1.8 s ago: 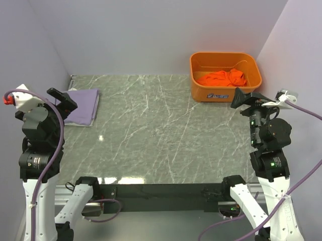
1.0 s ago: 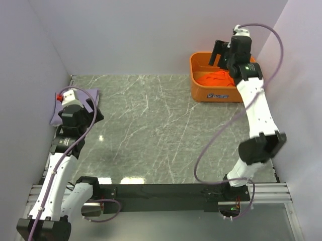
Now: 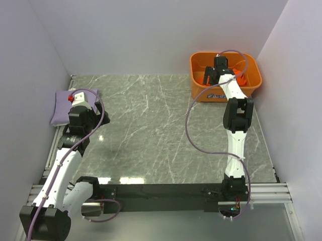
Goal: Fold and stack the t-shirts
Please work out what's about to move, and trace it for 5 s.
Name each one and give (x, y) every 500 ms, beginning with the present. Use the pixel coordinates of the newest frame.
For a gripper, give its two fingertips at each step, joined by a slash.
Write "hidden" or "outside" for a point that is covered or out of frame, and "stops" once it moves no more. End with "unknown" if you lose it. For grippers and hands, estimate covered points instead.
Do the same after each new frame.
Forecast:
orange t-shirt: (222, 79) (218, 79) (214, 78) (208, 62) (188, 52) (158, 116) (159, 130) (159, 131) (159, 131) (157, 127) (153, 122)
robot's left gripper: (90, 119)/(107, 113) (89, 119)/(106, 113) (88, 119)/(105, 113) (88, 119)/(105, 114) (89, 120)/(105, 114) (93, 122)/(109, 117) (108, 135)/(122, 129) (119, 142)/(133, 136) (125, 141)/(139, 137) (138, 141)/(138, 141) (109, 114)/(109, 114)
robot's right gripper: (206, 84)/(219, 86) (210, 89)/(212, 90) (211, 79)/(211, 79) (216, 52)/(216, 52) (191, 37)/(191, 37) (172, 98)/(175, 97) (181, 123)/(193, 122) (170, 138)/(180, 135) (161, 147)/(170, 143) (169, 144)/(169, 144) (194, 110)/(194, 110)

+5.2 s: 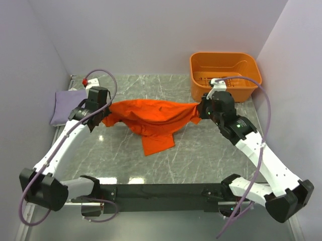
orange t-shirt: (152, 120) (149, 107) (141, 124) (140, 125) (141, 125) (141, 124) (142, 123) (139, 122) (145, 113) (145, 100) (142, 114)
robot's left gripper: (103, 110)/(103, 110) (79, 85)/(79, 85) (106, 89)/(120, 88) (119, 129)/(132, 124) (133, 146)/(143, 141) (139, 140)/(139, 140) (127, 126)/(127, 126) (118, 126)/(118, 126) (101, 108)/(101, 108) (72, 47)/(72, 47) (47, 56)/(47, 56)
robot's right gripper: (198, 106)/(198, 106) (216, 95)/(216, 95) (186, 110)/(194, 110) (182, 122)/(191, 121) (181, 125)/(190, 124) (182, 128)/(191, 128) (184, 136)/(192, 136) (186, 136)/(192, 137) (194, 116)/(194, 116) (219, 48)/(219, 48) (254, 69)/(254, 69)

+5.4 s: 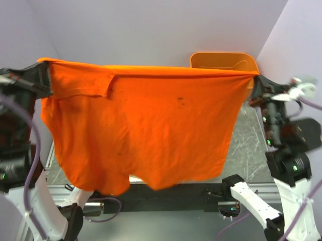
orange t-shirt: (139, 124) (144, 131) (146, 135) (146, 135) (146, 135) (146, 135) (146, 134) (147, 134) (147, 137) (148, 139) (148, 140)
robot's left gripper: (47, 59)/(47, 59) (98, 105)/(98, 105) (104, 102)/(104, 102) (99, 114)/(107, 108) (103, 114)/(109, 109) (105, 114)/(110, 111) (108, 112)/(108, 111) (104, 106)/(104, 106) (96, 109)/(96, 109) (99, 128)/(99, 128) (100, 143)/(106, 135)
robot's right gripper: (254, 70)/(254, 70) (205, 101)/(205, 101) (201, 98)/(201, 98) (200, 98)/(200, 98) (199, 98)/(199, 98) (199, 98)/(199, 98) (199, 99)/(199, 99) (199, 96)/(199, 96) (200, 98)/(200, 98) (201, 105)/(201, 105) (197, 120)/(203, 119)

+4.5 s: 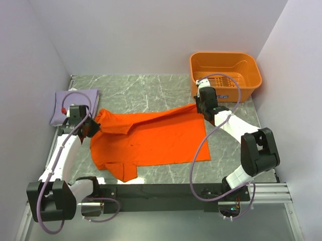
robot's left gripper: (99, 128)/(99, 128) (100, 143)/(106, 135) (97, 132)/(105, 123) (98, 126)/(104, 119) (101, 120)/(101, 120) (99, 120)/(99, 120) stops
robot's right gripper: (201, 105)/(201, 105) (197, 120)/(203, 119) (201, 112)/(207, 116) (198, 116)/(204, 120) (199, 120)/(203, 126) (199, 119)/(203, 125) (200, 118)/(205, 123) (197, 122)/(199, 124) (203, 111)/(203, 111) (196, 124)/(201, 127) (198, 114)/(203, 117)

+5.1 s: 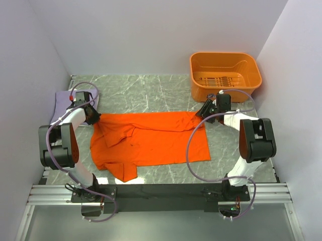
robot's left gripper: (98, 121)/(98, 121) (98, 121)/(98, 121) (98, 121)/(98, 121) (98, 121)/(98, 121) (97, 121)/(97, 121) (97, 121)/(97, 120) (89, 124)/(97, 116) (104, 145)/(108, 142) (107, 148)/(110, 145) (109, 146)/(109, 146) (110, 143)/(110, 143)
robot's right gripper: (196, 114)/(202, 118) (195, 113)/(200, 116) (196, 113)/(201, 116) (200, 112)/(200, 112) (200, 109)/(203, 111) (201, 113)/(205, 116) (189, 112)/(194, 114) (170, 121)/(174, 122) (170, 123)/(175, 123) stops

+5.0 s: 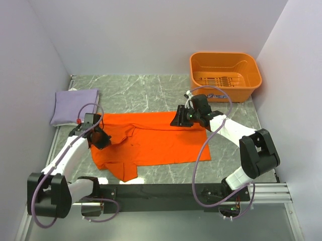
orange t-shirt: (148, 141) (148, 141) (148, 141) (148, 141) (148, 141) (148, 141) (148, 141) (148, 141) (148, 141) (148, 138) (150, 132)
robot's left gripper: (111, 143)/(111, 143) (113, 152)/(113, 152) (113, 140)/(118, 137) (130, 135)/(133, 135) (130, 136)/(133, 136) (132, 135)/(132, 135) (136, 131)/(136, 131) (133, 131)/(145, 129) (112, 121)/(118, 117) (109, 122)/(114, 118) (117, 110)/(123, 106)
robot's right gripper: (171, 124)/(175, 125) (171, 125)/(176, 125) (175, 122)/(180, 122) (180, 121)/(185, 122) (183, 122)/(188, 122) (183, 123)/(188, 123) (184, 123)/(189, 123) (192, 118)/(199, 121) (192, 122)/(197, 126) (192, 123)/(196, 126) (202, 119)/(205, 123)

